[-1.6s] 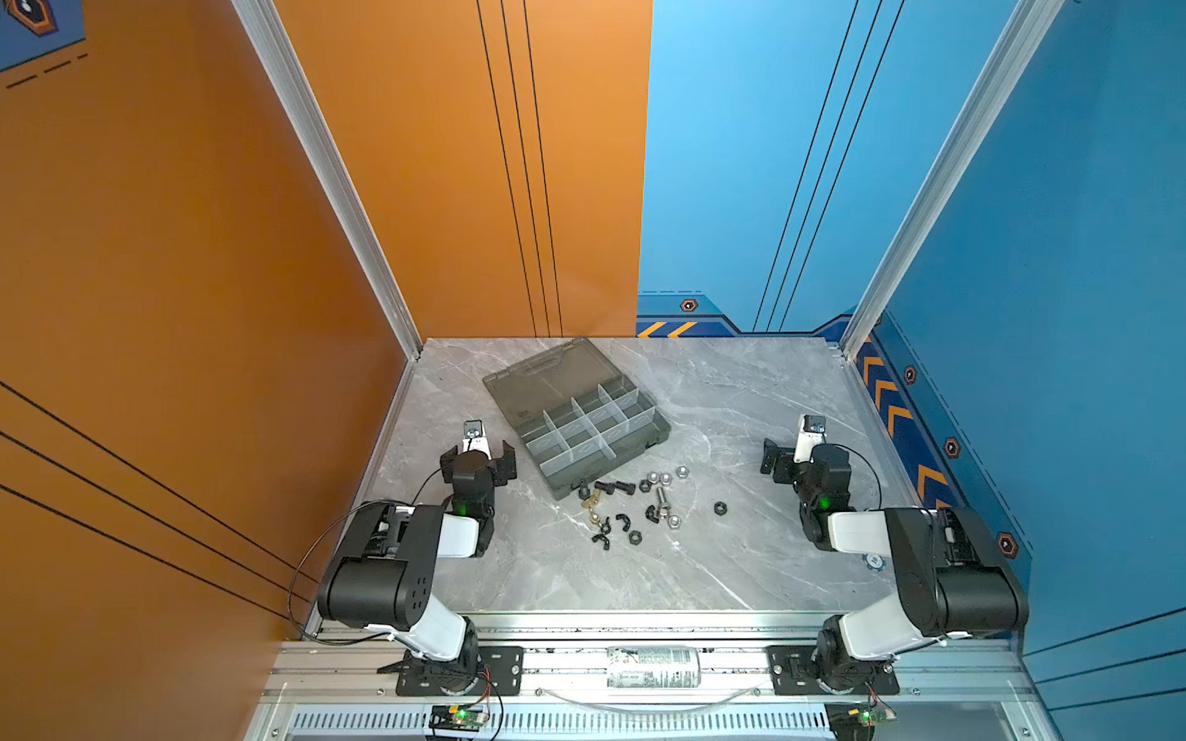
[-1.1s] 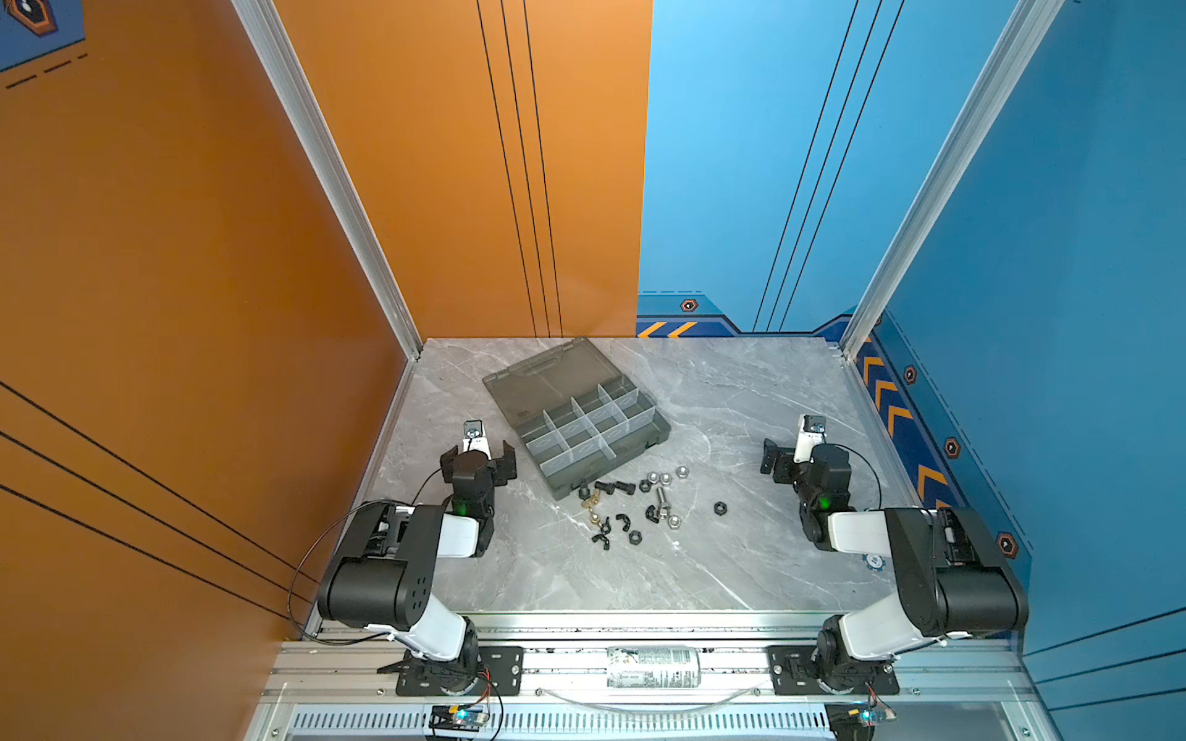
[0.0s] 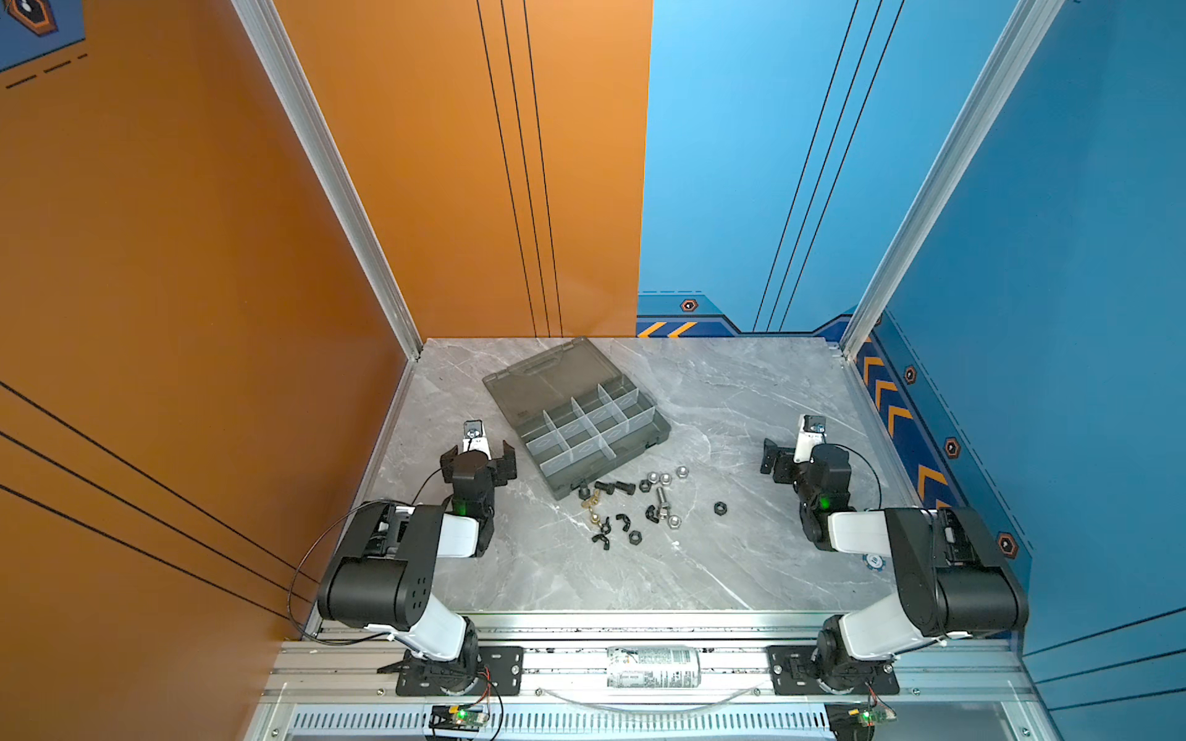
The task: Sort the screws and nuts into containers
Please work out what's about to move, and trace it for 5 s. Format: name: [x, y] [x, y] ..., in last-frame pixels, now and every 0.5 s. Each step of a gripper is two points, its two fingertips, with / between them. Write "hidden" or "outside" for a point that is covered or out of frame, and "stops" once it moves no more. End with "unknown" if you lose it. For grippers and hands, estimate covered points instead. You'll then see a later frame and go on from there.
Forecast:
robot's left gripper: [458, 448]/[503, 443] [458, 448]/[503, 443] [458, 448]/[503, 443] [463, 438]/[510, 437] [510, 432]/[557, 438] [532, 488]/[575, 477] [504, 525]/[540, 499] stops
robot's right gripper: [766, 442]/[811, 445] [766, 442]/[811, 445] [766, 442]/[811, 445] [764, 428]/[809, 430] [698, 424]/[737, 416] [641, 471]/[672, 456] [600, 503]/[620, 486] [584, 514]/[598, 502] [588, 523]/[599, 513] stops

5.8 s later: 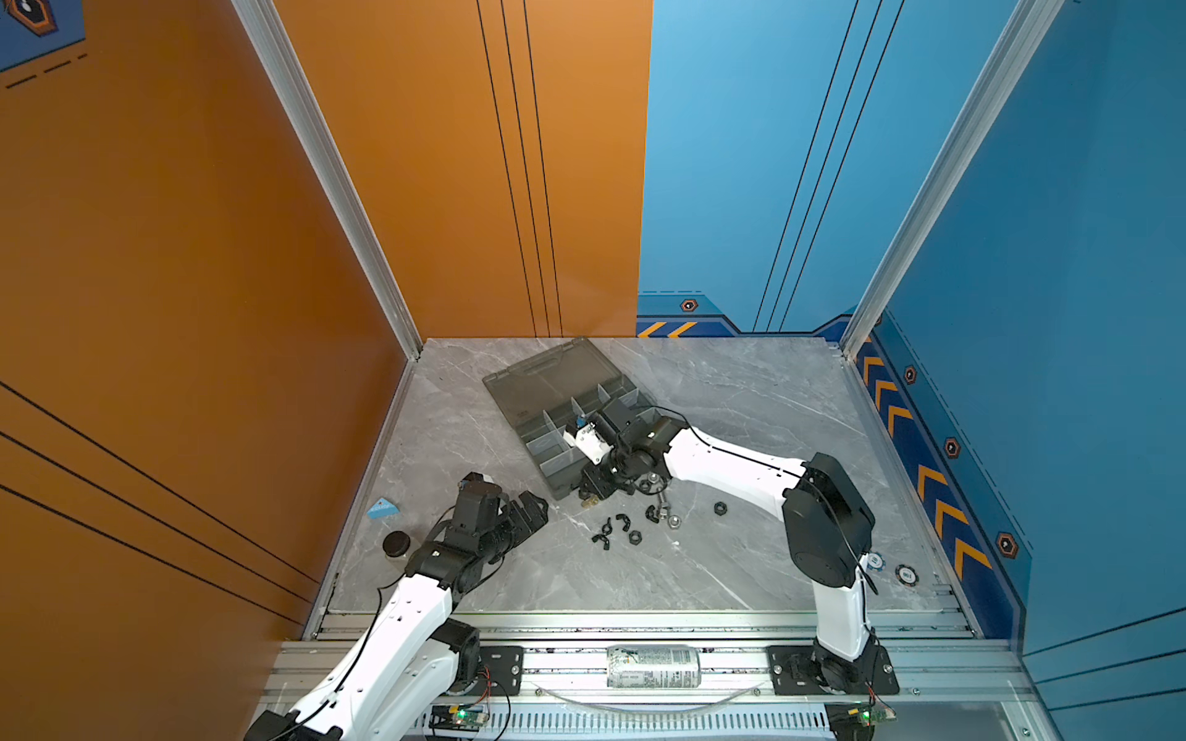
brass wing nut: [587, 493] hidden hidden hidden hidden [554, 450] stops
robot's right gripper: [583, 486]/[588, 482] [547, 429]/[552, 425] [553, 445]/[557, 441] [551, 445]/[562, 438] [566, 450]/[579, 440] [593, 504]/[609, 493] [592, 497]/[610, 490] [592, 493]/[610, 487] [593, 499]/[611, 492] [595, 506]/[613, 499] [591, 513]/[609, 505]

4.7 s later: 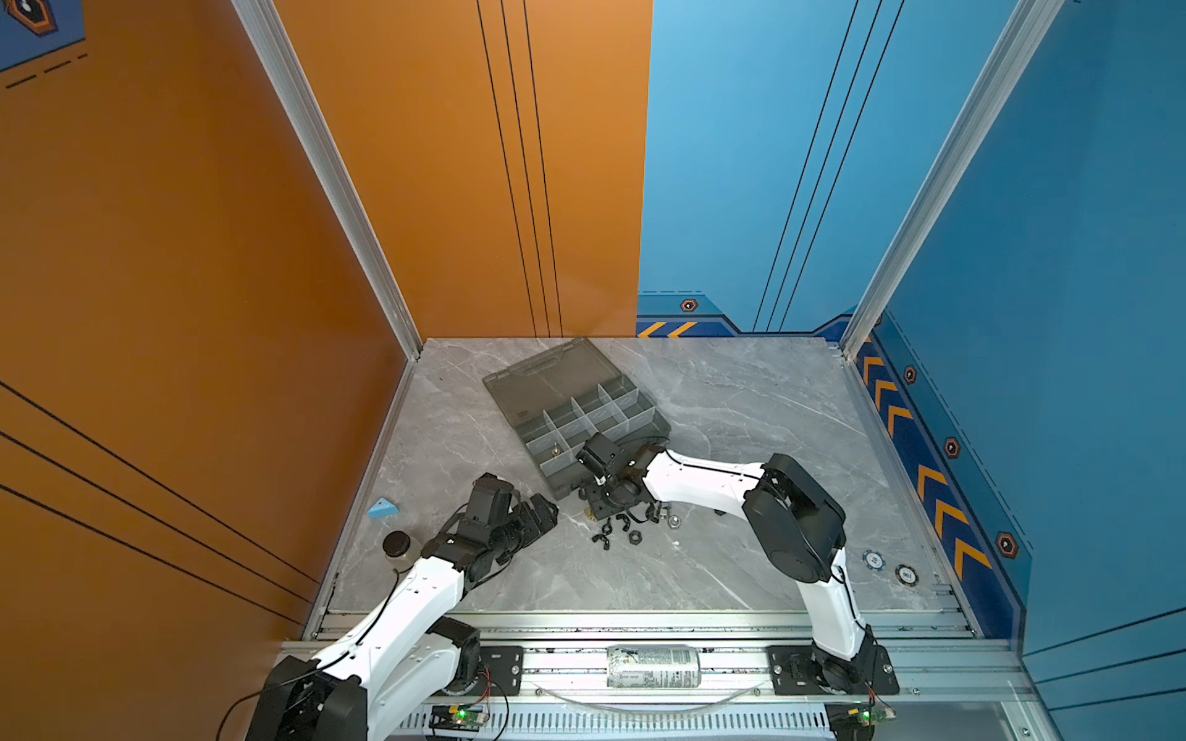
brass wing nut: [589, 513] [589, 521] hidden hidden hidden hidden hidden hidden hidden hidden [552, 454]
robot's right gripper: [593, 507]/[611, 500] [588, 518]/[605, 509] [591, 529]/[603, 513] [587, 526]/[596, 509] [588, 529]/[595, 515] [591, 525]/[592, 522] [583, 493]/[585, 491] [549, 434]/[551, 432] [554, 444]/[557, 442] [550, 444]/[560, 437] [569, 439]/[583, 427]

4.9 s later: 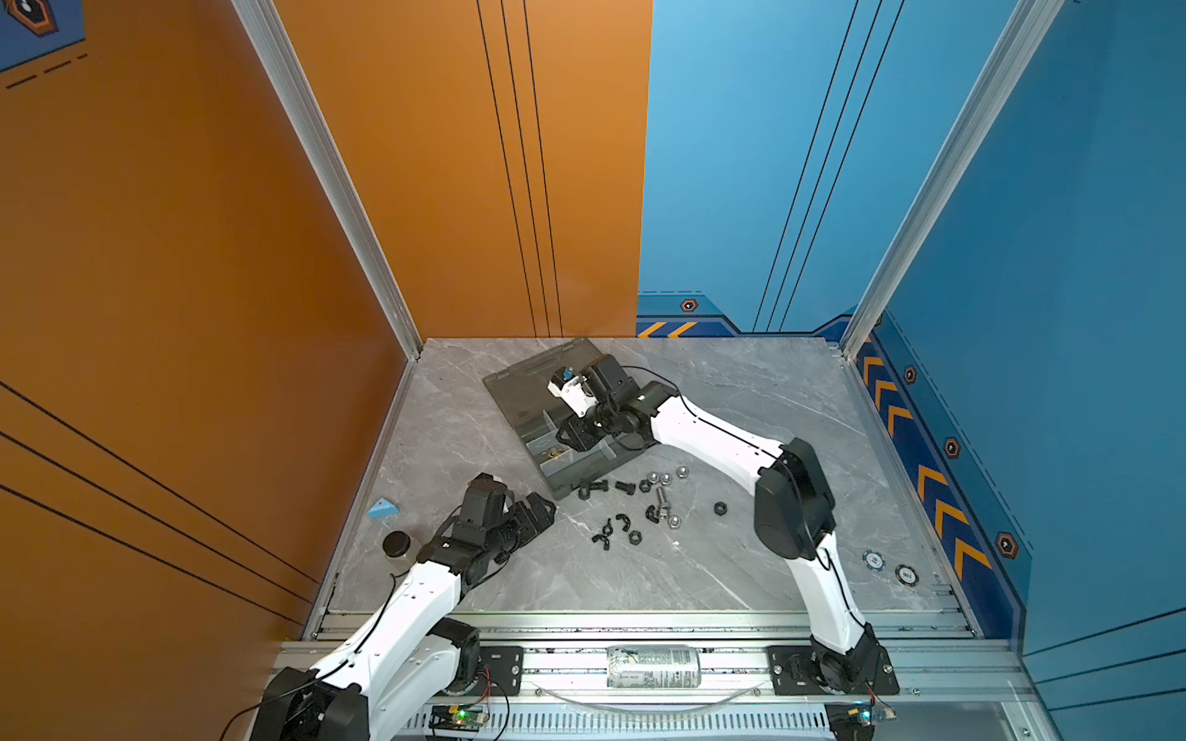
robot's right gripper: [559, 438]/[572, 427] [605, 489]/[620, 474] [620, 526]/[639, 511] [611, 527]/[630, 512] [615, 523]/[632, 511] [620, 527]/[633, 517] [622, 521]/[631, 515] [621, 518]/[626, 514] [621, 513]/[624, 511] [618, 495]/[620, 493] [595, 433]/[597, 432]

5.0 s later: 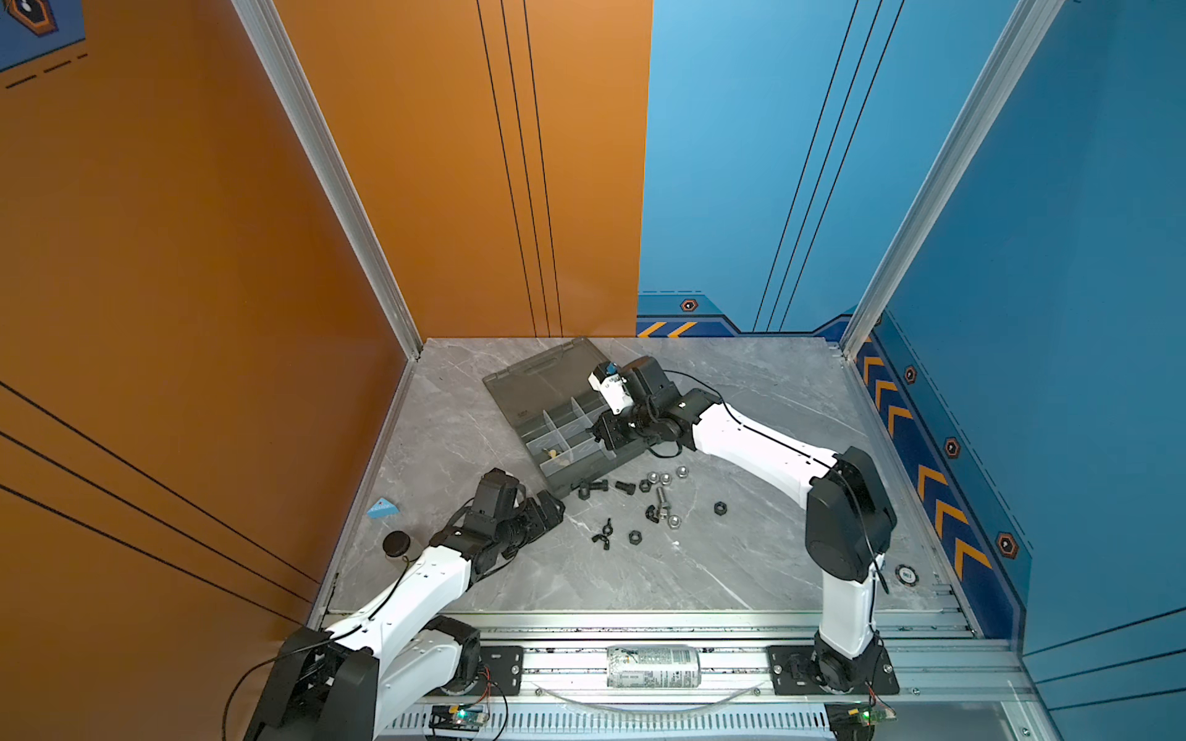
robot's right gripper: [594, 431]/[596, 430] [580, 425]/[582, 424] [581, 431]/[583, 430] [586, 438]/[598, 432] [605, 480]/[617, 470] [604, 533]/[614, 520] [606, 540]/[613, 532] [600, 541]/[607, 533] [594, 546]/[603, 535] stops

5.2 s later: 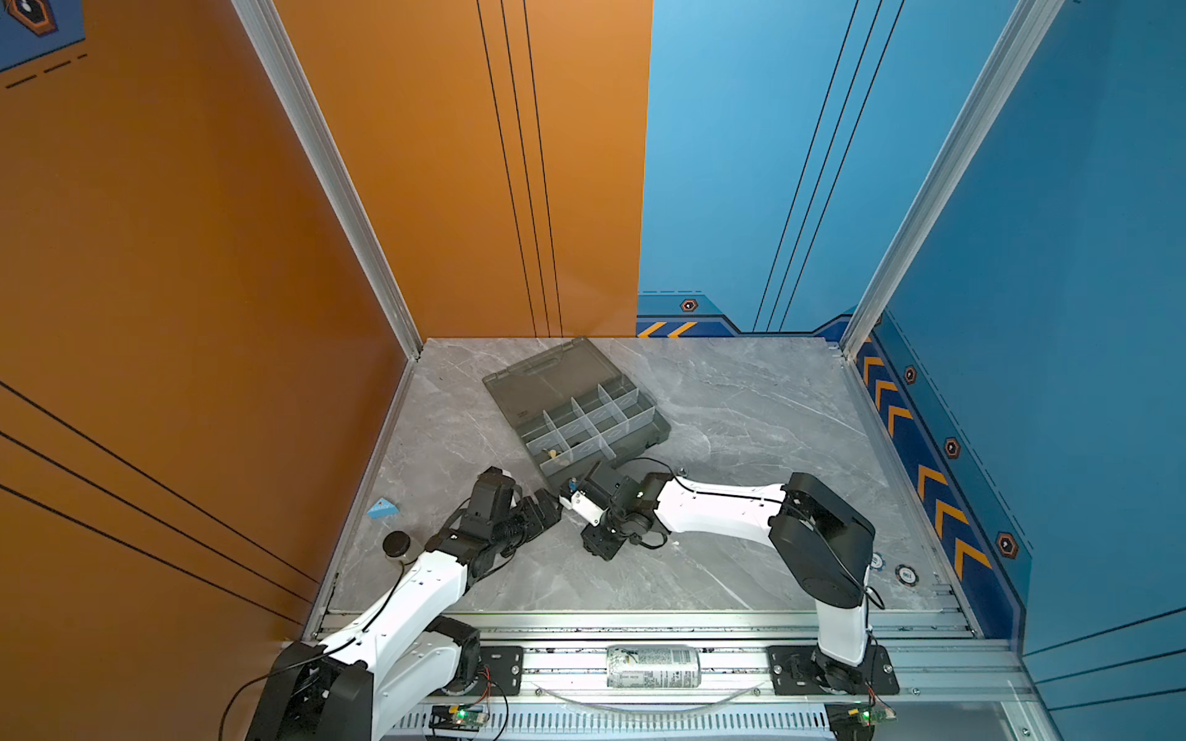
black wing nut: hidden hidden [601, 536] [610, 530] hidden hidden hidden hidden hidden [599, 495] [576, 424]
robot's right gripper: [587, 549]/[597, 536] [588, 547]/[598, 534] [601, 538]/[612, 527] [612, 527]/[626, 514] [600, 523]/[613, 508] [600, 533]/[613, 518] [602, 536]/[613, 524] [605, 536]/[613, 526] [609, 530]/[611, 528] [598, 495]/[600, 493] [574, 422]/[576, 421]

